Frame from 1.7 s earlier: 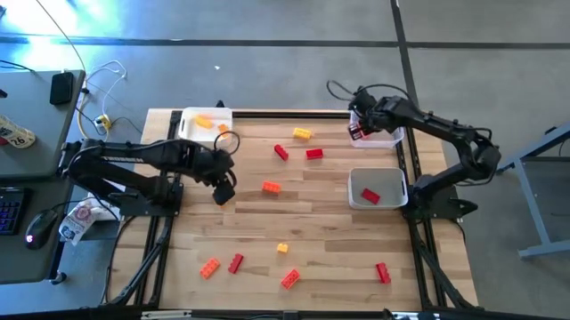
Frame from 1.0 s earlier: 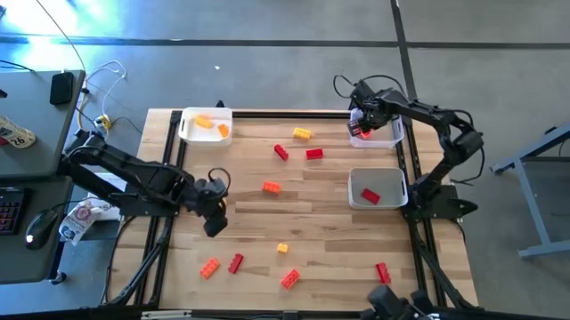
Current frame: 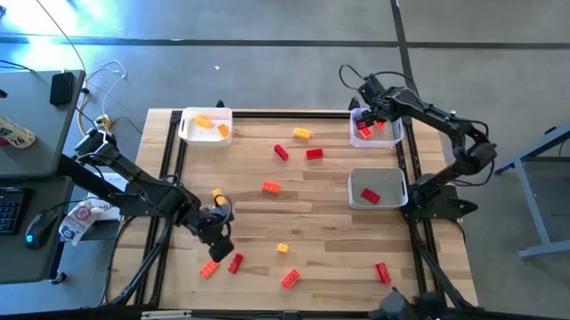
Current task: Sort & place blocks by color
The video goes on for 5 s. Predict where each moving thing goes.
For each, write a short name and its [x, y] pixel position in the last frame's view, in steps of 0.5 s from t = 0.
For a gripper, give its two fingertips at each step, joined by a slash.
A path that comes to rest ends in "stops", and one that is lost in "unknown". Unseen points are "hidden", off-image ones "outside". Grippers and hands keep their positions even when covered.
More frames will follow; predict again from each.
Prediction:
red brick: [235, 263] [235, 263] hidden hidden [237, 261] hidden hidden hidden [280, 171] [288, 159] [291, 157]
robot's left gripper: [226, 242]/[232, 251] [231, 240]/[238, 249] [230, 247]/[237, 256] [233, 254]/[240, 263] [234, 252]/[240, 261] [235, 249]/[236, 252] [249, 226]/[251, 230] [268, 191]/[269, 195] [286, 163]/[287, 167] [293, 153]/[294, 157] [295, 149]/[296, 153]
robot's right gripper: [371, 119]/[382, 114] [371, 116]/[383, 112] [370, 117]/[382, 113] [369, 118]/[381, 114] [368, 119]/[380, 115] [364, 123]/[376, 119] [351, 136]/[360, 129] [337, 155]/[344, 147] [312, 168]/[314, 157] [298, 174]/[296, 161] [289, 168]/[288, 155]

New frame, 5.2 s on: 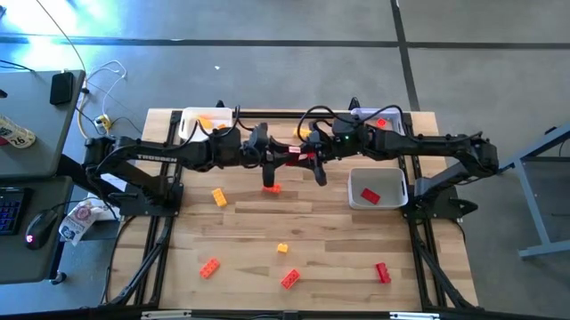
red brick: [292, 156] [295, 158] [314, 164] hidden hidden hidden hidden hidden hidden hidden hidden
robot's left gripper: [297, 149]/[298, 153] [297, 149]/[299, 156] [290, 154]/[293, 165] [279, 164]/[282, 174] [275, 176]/[277, 187] [273, 179]/[274, 190] [268, 176]/[269, 186] [266, 175]/[266, 186] [268, 177]/[266, 190] [270, 179]/[268, 191] [268, 183]/[266, 194]
robot's right gripper: [289, 164]/[288, 156] [291, 165]/[291, 161] [310, 169]/[311, 166] [334, 178]/[336, 175] [366, 177]/[369, 174] [371, 180]/[374, 178] [373, 188]/[377, 185] [368, 189]/[377, 183] [354, 177]/[363, 171] stops

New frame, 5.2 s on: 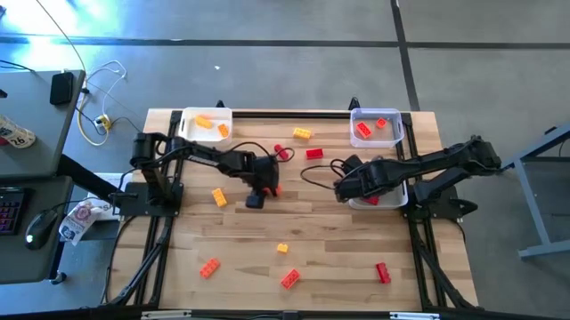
orange brick: [273, 189] [278, 197] [286, 206] [296, 208] [301, 205] [304, 202] [312, 191] [324, 175] hidden hidden hidden
robot's left gripper: [269, 187]/[267, 194] [272, 197]/[271, 202] [283, 206]/[281, 211] [296, 209]/[293, 213] [301, 206]/[298, 210] [302, 206]/[299, 210] [306, 194]/[303, 202] [305, 183]/[304, 191] [296, 175]/[299, 183] [286, 176]/[290, 185] [272, 178]/[275, 189]
robot's right gripper: [350, 177]/[358, 171] [328, 188]/[333, 179] [314, 206]/[313, 195] [307, 210]/[304, 199] [306, 212]/[303, 201] [304, 208]/[303, 204] [312, 198]/[312, 194] [336, 167]/[338, 162] [350, 144]/[353, 142] [366, 133]/[369, 131] [376, 129]/[380, 128]

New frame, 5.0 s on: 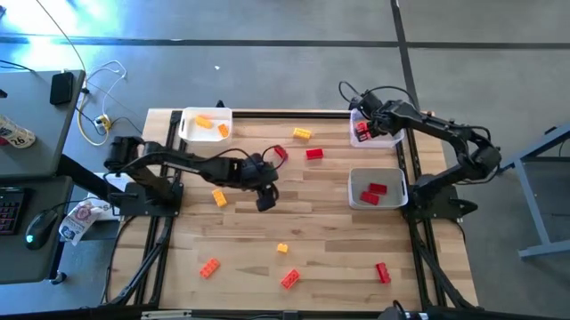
robot's left gripper: [272, 178]/[275, 189] [246, 184]/[250, 195] [230, 183]/[235, 193] [215, 186]/[220, 196] [210, 197]/[219, 205] [217, 197]/[228, 200] [220, 197]/[231, 197] [213, 200]/[224, 198] [215, 203]/[226, 201] [214, 201]/[225, 200] [216, 198]/[224, 199]
robot's right gripper: [376, 129]/[380, 128] [377, 126]/[383, 124] [375, 127]/[385, 123] [375, 127]/[385, 123] [373, 129]/[383, 125] [369, 129]/[379, 124] [361, 130]/[370, 124] stops

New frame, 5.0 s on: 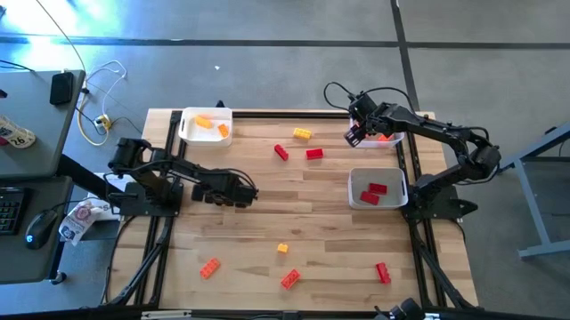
robot's left gripper: [216, 198]/[224, 199] [220, 191]/[226, 193] [229, 166]/[234, 169] [224, 134]/[230, 137] [207, 123]/[214, 125] [211, 126]/[217, 128] [210, 130]/[219, 133] [221, 127]/[231, 132] [236, 137]/[244, 144] [245, 153]/[251, 162] [244, 150]/[251, 159]
robot's right gripper: [357, 130]/[366, 124] [357, 129]/[364, 124] [339, 132]/[346, 127] [327, 129]/[334, 123] [313, 124]/[318, 116] [309, 137]/[314, 128] [308, 149]/[311, 140] [311, 156]/[313, 146] [313, 159]/[315, 149] [315, 160]/[317, 150] [317, 160]/[319, 155]

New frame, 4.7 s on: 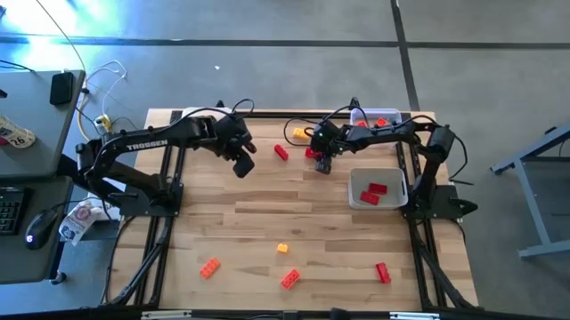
red brick: [313, 153] [314, 157] [324, 164] [347, 164] hidden hidden hidden hidden hidden hidden hidden
robot's left gripper: [245, 154]/[252, 163] [244, 150]/[251, 160] [245, 161]/[250, 171] [247, 177]/[251, 189] [246, 191]/[249, 204] [242, 207]/[244, 219] [227, 219]/[231, 232] [216, 234]/[224, 245] [207, 249]/[215, 260] [205, 264]/[213, 274] [203, 268]/[211, 278]
robot's right gripper: [316, 159]/[317, 152] [317, 163]/[319, 158] [328, 168]/[329, 163] [356, 171]/[359, 165] [371, 184]/[375, 179] [370, 194]/[374, 189] [367, 196]/[374, 186] [368, 194]/[375, 182] [364, 192]/[372, 180] [355, 183]/[363, 171] [355, 182]/[363, 171]

